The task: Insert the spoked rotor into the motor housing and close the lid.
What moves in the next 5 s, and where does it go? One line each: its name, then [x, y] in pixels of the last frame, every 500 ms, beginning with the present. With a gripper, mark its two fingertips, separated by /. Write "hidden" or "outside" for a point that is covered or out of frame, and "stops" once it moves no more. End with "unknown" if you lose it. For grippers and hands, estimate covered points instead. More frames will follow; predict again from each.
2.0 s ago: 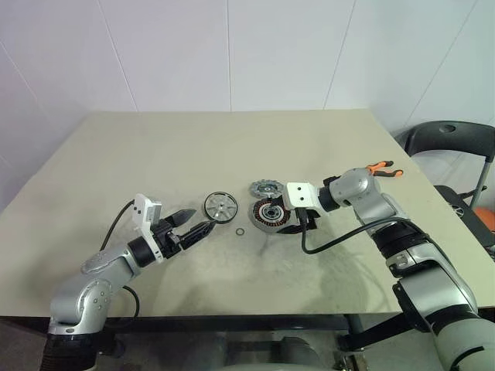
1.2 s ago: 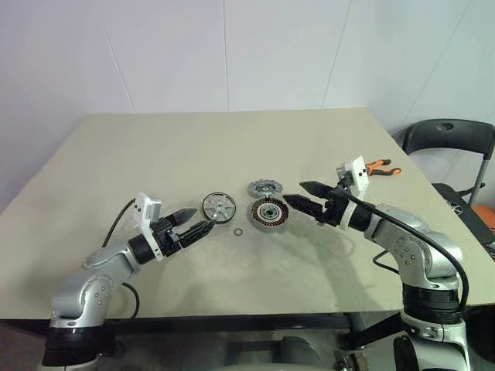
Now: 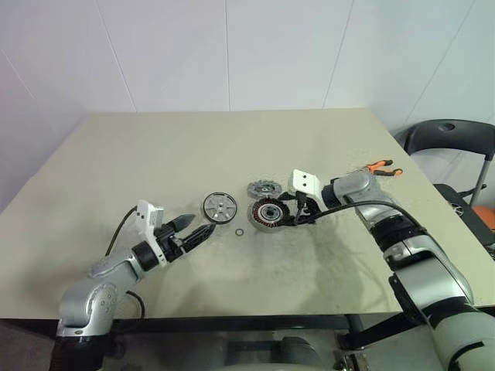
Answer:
motor housing with copper coils: [269, 215] [269, 215] [268, 214] [271, 213] [278, 223] [286, 238] [280, 236] stops
gray motor lid: [265, 189] [264, 189] [263, 189] [274, 185] [279, 195] [286, 208] [283, 206] [283, 206] [284, 206] stops
left gripper: [196, 215]/[216, 224] [192, 220]/[213, 228] [193, 218]/[213, 226] [191, 221]/[212, 229] [193, 221]/[213, 230] [195, 221]/[216, 229] [199, 222]/[219, 231] [207, 227]/[225, 240] [223, 219]/[242, 236] [227, 220]/[245, 238] [232, 221]/[250, 239]
right gripper: [277, 198]/[274, 224] [268, 201]/[276, 228] [275, 214]/[280, 240] [280, 210]/[276, 229] [291, 220]/[284, 239] [297, 239]/[293, 257] [283, 243]/[288, 257] [282, 237]/[284, 251] [285, 238]/[286, 252] stops

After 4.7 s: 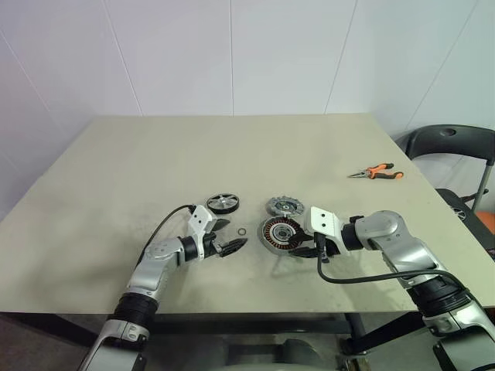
gray motor lid: [285, 206] [289, 206] [293, 206] stops
left gripper: [230, 221]/[248, 239] [233, 221]/[251, 239] [236, 220]/[253, 239] [236, 220]/[252, 236] [236, 220]/[249, 232] [237, 223]/[247, 232] [240, 224]/[248, 231] [242, 222]/[253, 233] [241, 220]/[257, 238] stops

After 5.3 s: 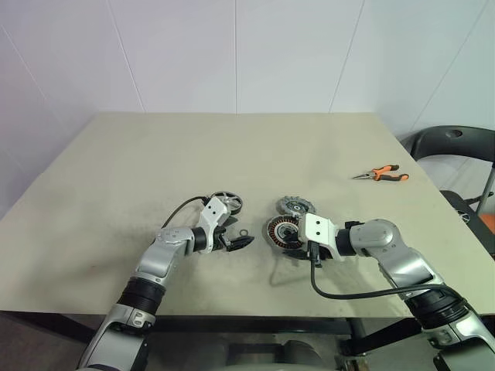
gray motor lid: [296, 207] [297, 207] [297, 207] [298, 207] [298, 207] [299, 207] [298, 207] [298, 207] [301, 208] [304, 209] [286, 209]
small metal washer: [244, 233] [244, 233] [245, 233] [245, 233] [247, 233] [249, 234] [249, 234] [249, 234] [250, 235] [254, 234] [237, 234]
left gripper: [237, 219]/[254, 237] [239, 222]/[252, 237] [241, 225]/[250, 236] [243, 227]/[254, 239] [245, 230]/[251, 235] [247, 228]/[253, 233] [246, 225]/[255, 236] [244, 225]/[260, 243] [246, 226]/[263, 244] [251, 224]/[268, 242] [238, 226]/[245, 236]

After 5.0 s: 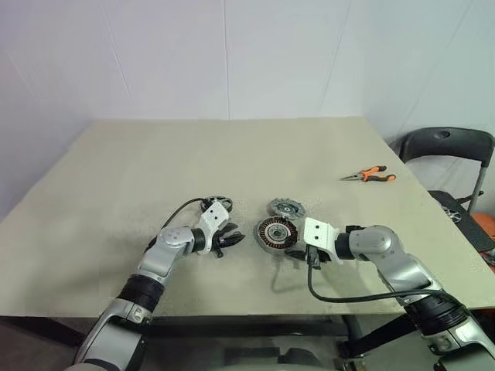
motor housing with copper coils: [276, 235] [274, 236] [274, 231] [269, 230] [269, 227] [271, 222] [273, 218] [273, 217] [271, 216] [271, 216] [267, 215]
gray motor lid: [286, 209] [282, 209] [283, 205] [279, 204] [282, 201] [291, 199] [297, 198] [295, 197] [293, 197] [293, 197] [287, 195]
small metal washer: [237, 234] [237, 236] [243, 224] [241, 218] [247, 208] [250, 210] [254, 210] [247, 202] [241, 206] stops
left gripper: [238, 226]/[245, 236] [236, 230]/[241, 237] [241, 219]/[245, 224] [238, 213]/[243, 218] [243, 203]/[249, 208] [248, 205]/[252, 212] [252, 204]/[255, 211] [243, 197]/[248, 202] [237, 201]/[244, 206] stops
right gripper: [285, 240]/[284, 252] [284, 242]/[282, 254] [283, 238]/[282, 250] [279, 236]/[277, 248] [281, 229]/[277, 242] [286, 219]/[281, 232] [282, 207]/[278, 222] [269, 213]/[282, 250] [265, 213]/[278, 247] [264, 217]/[277, 248] [266, 219]/[273, 239]

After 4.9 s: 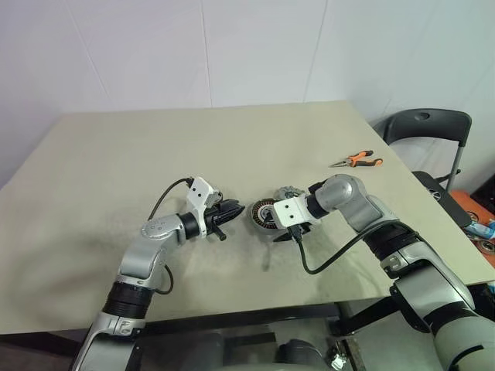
motor housing with copper coils: [268, 216] [263, 214] [264, 230] [255, 232] [256, 221] [259, 227] [255, 229] stops
gray motor lid: [290, 196] [274, 188] [269, 201] [258, 204] [258, 198] [266, 200] stops
small metal washer: [243, 206] [244, 206] [244, 206] [246, 206] [245, 208] [246, 207] [245, 210] [245, 213] [253, 225] [262, 222] [261, 224]
left gripper: [239, 202]/[245, 206] [240, 202]/[245, 207] [240, 202]/[246, 207] [242, 202]/[248, 208] [241, 204]/[246, 209] [243, 203]/[248, 209] [242, 206]/[247, 212] [241, 208]/[247, 215] [250, 220]/[256, 226] [261, 215]/[265, 222] [261, 216]/[265, 224]
right gripper: [265, 220]/[273, 241] [273, 215]/[271, 231] [279, 231]/[277, 247] [274, 234]/[275, 255] [274, 221]/[276, 246] [279, 226]/[283, 247] [275, 227]/[282, 243] [278, 231]/[285, 247] [279, 226]/[279, 242] [278, 219]/[276, 235] [279, 218]/[277, 234]

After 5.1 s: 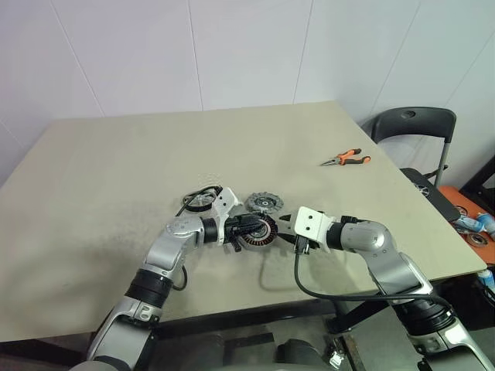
left gripper: [261, 217]/[265, 225] [260, 218]/[267, 228] [260, 218]/[269, 232] [249, 210]/[256, 221] [207, 177]/[220, 181] [210, 184]/[223, 187] [211, 185]/[224, 188] [210, 185]/[224, 189] stops
right gripper: [279, 218]/[277, 234] [280, 218]/[277, 234] [280, 217]/[277, 233] [276, 211]/[272, 226] [258, 198]/[254, 202] [257, 204]/[256, 208] [255, 218]/[256, 222] [249, 211]/[248, 216] [252, 220]/[252, 226] [248, 227]/[247, 232] [247, 213]/[245, 216]

